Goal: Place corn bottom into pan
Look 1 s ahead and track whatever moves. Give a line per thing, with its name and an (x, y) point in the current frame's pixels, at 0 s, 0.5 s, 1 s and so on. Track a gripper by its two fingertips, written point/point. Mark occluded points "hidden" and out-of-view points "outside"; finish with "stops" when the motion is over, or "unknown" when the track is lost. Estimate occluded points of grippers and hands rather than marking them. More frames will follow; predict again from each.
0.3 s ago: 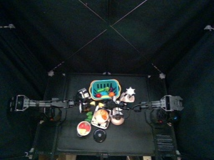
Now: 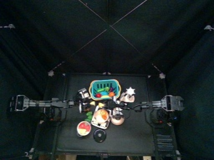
left gripper: (95, 103)/(95, 103) (91, 105)/(91, 105) (88, 114)/(88, 114)
right gripper: (99, 104)/(99, 104) (99, 111)/(99, 111) (98, 118)/(98, 118)

